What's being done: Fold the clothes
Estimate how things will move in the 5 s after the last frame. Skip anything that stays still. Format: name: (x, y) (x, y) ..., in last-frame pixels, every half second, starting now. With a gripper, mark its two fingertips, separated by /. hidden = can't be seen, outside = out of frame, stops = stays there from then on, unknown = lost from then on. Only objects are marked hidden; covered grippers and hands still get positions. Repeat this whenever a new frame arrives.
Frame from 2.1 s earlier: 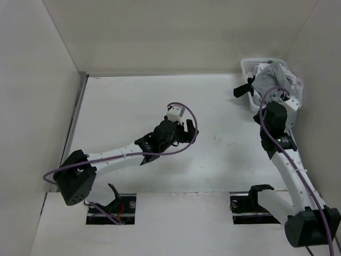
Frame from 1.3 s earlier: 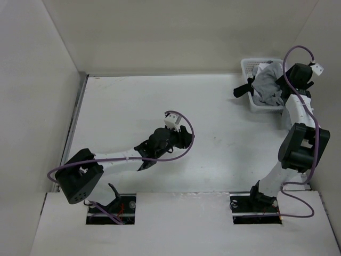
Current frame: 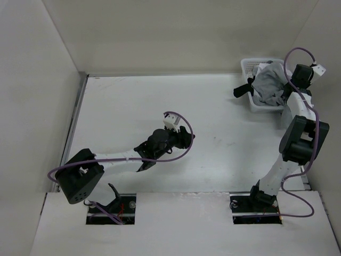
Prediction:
gray tank top: (271, 85) (227, 104) (181, 148) (181, 146) (182, 145) (183, 143) (184, 147) (184, 147) (184, 147) (185, 147) (186, 145)
robot's left gripper: (187, 132)/(194, 135) (174, 124)/(180, 125) (140, 118)/(148, 116) (182, 125)/(191, 127) (187, 128)/(190, 129) (162, 114)/(164, 114) (123, 130)/(128, 125) (177, 133)/(182, 133) (167, 149)/(172, 148) (170, 156)/(174, 155) (174, 156)/(177, 154)
robot's right gripper: (294, 88)/(294, 88) (245, 60)/(245, 60) (192, 147)/(193, 147) (214, 141)/(221, 144) (210, 146)/(212, 147) (205, 126)/(205, 126) (176, 177)/(182, 174) (212, 133)/(218, 136) (208, 127)/(209, 128) (207, 120)/(207, 120) (206, 119)/(206, 119)

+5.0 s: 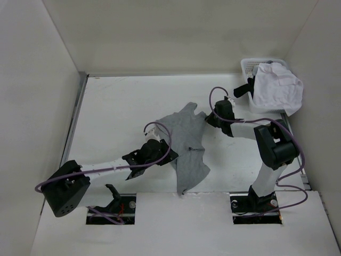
gray tank top: (186, 145) (186, 145) (186, 145) (186, 143) (184, 130) (182, 124) (179, 125) (180, 125) (182, 119) (183, 111) (176, 100)
robot's left gripper: (174, 156)/(178, 154) (173, 156)/(177, 154) (174, 155)/(177, 154) (176, 154)/(177, 153) (156, 138)/(156, 137) (130, 144)/(131, 143) (134, 141)/(135, 140) (142, 137)/(143, 137) (142, 137)/(143, 136) (125, 94)/(125, 94) (66, 47)/(67, 46)
robot's right gripper: (206, 119)/(206, 119) (206, 119)/(206, 119) (205, 119)/(205, 119) (205, 118)/(205, 118) (204, 102)/(204, 102) (203, 79)/(207, 82) (207, 143)/(213, 146) (210, 156)/(215, 158) (211, 156)/(211, 156) (251, 104)/(251, 104) (293, 56)/(293, 56)

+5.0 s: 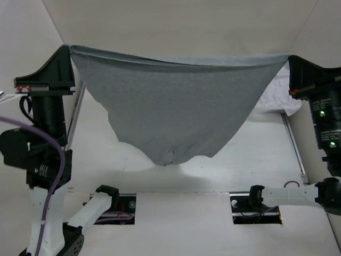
gray tank top: (176, 99) (172, 107) (161, 40) (162, 79) (161, 114) (157, 135) (156, 121) (156, 114) stops
robot's left gripper: (67, 44)/(68, 43) (106, 47)/(107, 46) (78, 7)/(80, 6) (102, 71)/(103, 70) (105, 132)/(106, 131) (105, 141)/(105, 140) (104, 99)/(104, 98) (111, 92)/(113, 88) (112, 134)/(117, 127) (115, 141)/(118, 135) (112, 140)/(114, 135)
robot's right gripper: (292, 52)/(292, 52) (232, 30)/(232, 30) outside (226, 72)/(226, 72) (211, 148)/(211, 148) (204, 154)/(204, 154) (200, 92)/(200, 92) (197, 82)/(203, 85) (197, 123)/(200, 124) (198, 130)/(205, 132) (197, 130)/(203, 133)

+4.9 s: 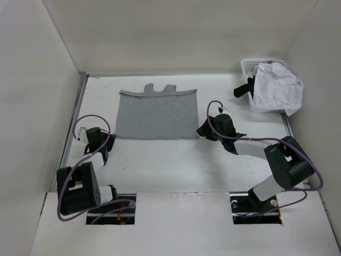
gray tank top: (158, 114) (157, 115) (157, 115) (156, 116) (160, 121) (165, 135) (165, 149) (168, 138) (169, 127) (169, 124) (170, 129)
robot's left gripper: (112, 140)/(113, 135) (114, 137)/(115, 134) (112, 140)/(113, 139) (114, 140)/(114, 139) (112, 131)/(113, 130) (98, 105)/(99, 105) (110, 124)/(110, 123) (125, 104)/(125, 103) (120, 94)/(120, 93) (120, 115)/(120, 114) (115, 138)/(116, 135)
robot's right gripper: (197, 130)/(203, 132) (197, 131)/(203, 133) (198, 133)/(203, 135) (197, 135)/(199, 137) (202, 136)/(202, 136) (242, 123)/(242, 123) (216, 136)/(216, 136) (210, 106)/(210, 106) (213, 92)/(213, 92) (214, 119)/(214, 119) (214, 142)/(219, 144)

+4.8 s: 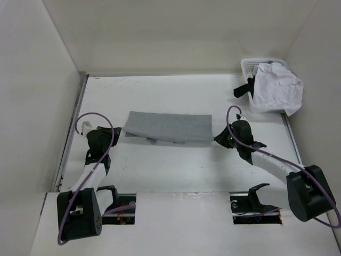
gray tank top: (169, 128) (170, 130) (170, 130) (181, 132) (187, 134) (176, 131) stops
robot's left gripper: (119, 129)/(119, 127) (138, 125)/(140, 123) (164, 129)/(167, 127) (166, 130)/(169, 129) (161, 132)/(164, 131) (146, 129)/(149, 127) (161, 131)/(164, 129) (169, 114)/(172, 112) (158, 116)/(162, 113) (152, 122)/(160, 118) (128, 134)/(139, 127)
robot's right gripper: (215, 138)/(215, 138) (211, 131)/(218, 135) (207, 131)/(211, 134) (215, 133)/(215, 133) (204, 121)/(204, 121) (163, 116)/(165, 116) (177, 118)/(177, 118) (189, 122)/(189, 122) (194, 123)/(194, 123) (198, 109)/(205, 112) (216, 121)/(228, 127)

